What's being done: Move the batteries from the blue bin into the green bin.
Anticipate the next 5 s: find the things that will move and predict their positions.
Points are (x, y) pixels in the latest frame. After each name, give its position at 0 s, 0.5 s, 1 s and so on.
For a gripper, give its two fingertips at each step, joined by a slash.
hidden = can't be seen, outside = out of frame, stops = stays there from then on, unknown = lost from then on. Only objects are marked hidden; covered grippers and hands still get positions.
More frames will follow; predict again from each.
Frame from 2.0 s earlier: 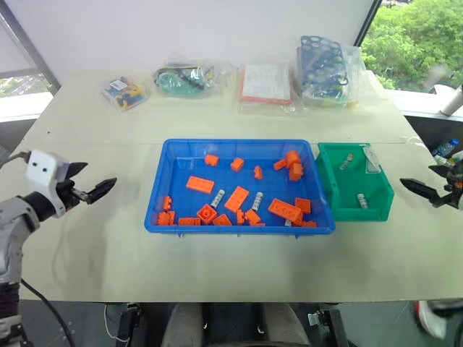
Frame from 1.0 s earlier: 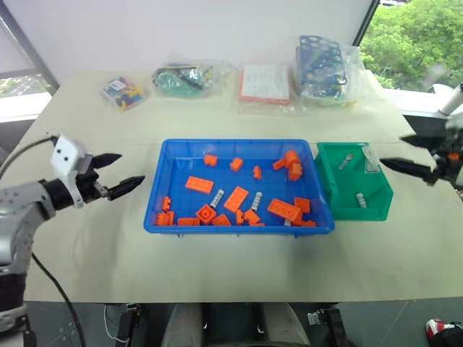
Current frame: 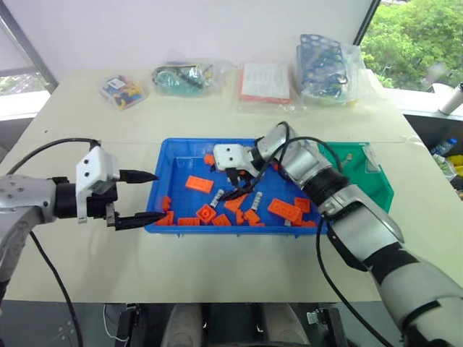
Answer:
white battery: (218, 198) (218, 198) (218, 198) (313, 142) (348, 182) (343, 187) hidden hidden hidden hidden hidden
white battery: (258, 201) (258, 201) (258, 201) (261, 202) (258, 201) (258, 201) (257, 201) (254, 199) (250, 197) (251, 197) (255, 190)
left gripper: (158, 178)/(167, 215) (154, 174)/(163, 211) (162, 168)/(171, 205) (173, 158)/(185, 192) (181, 153)/(192, 186) (184, 157)/(194, 190) (183, 162)/(193, 197) (182, 160)/(193, 194) (182, 157)/(192, 192) stops
right gripper: (211, 170)/(218, 200) (208, 186)/(219, 213) (213, 194)/(216, 203) (314, 140)/(307, 146) (349, 154)/(334, 167) (281, 154)/(264, 177) (266, 187)/(249, 204) (265, 187)/(250, 207) (263, 187)/(250, 211) (260, 183)/(245, 205) (261, 181)/(248, 199)

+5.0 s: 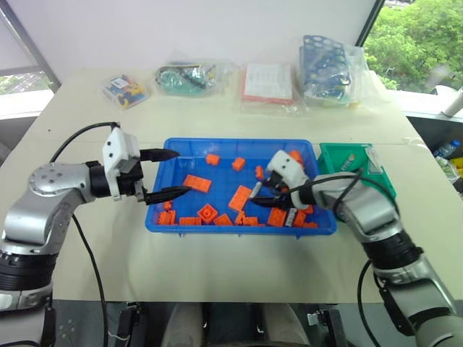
white battery: hidden (339, 184) hidden hidden hidden (341, 198) (341, 199) hidden hidden (339, 197) (339, 197)
white battery: (255, 190) (359, 163) hidden hidden hidden hidden hidden hidden hidden hidden hidden
white battery: (291, 217) (287, 215) (289, 216) (289, 216) (290, 216) (290, 214) (293, 213) (293, 212) (291, 210) (278, 206) (288, 192)
long orange brick: (278, 214) (274, 212) (276, 213) (277, 213) (277, 213) (277, 213) (280, 213) (281, 212) (278, 211) (255, 199) (256, 199)
long orange brick: (239, 198) (236, 198) (238, 198) (239, 198) (239, 198) (241, 198) (243, 198) (245, 198) (245, 198) (224, 189) (217, 185)
square orange brick: (305, 206) (300, 205) (302, 205) (303, 205) (303, 205) (305, 205) (308, 204) (308, 202) (305, 199) hidden (305, 188)
small orange brick: (299, 219) (295, 218) (297, 219) (298, 219) (299, 219) (300, 215) (304, 213) (305, 211) (302, 206) hidden (299, 199)
right gripper: (261, 181)/(248, 199) (367, 155)/(347, 168) (344, 165)/(330, 186) (313, 181)/(316, 206) (283, 197)/(301, 226) (275, 195)/(285, 225) (281, 194)/(292, 224) (284, 195)/(295, 222) (285, 195)/(293, 215) (284, 200)/(287, 206) (296, 187)/(295, 195)

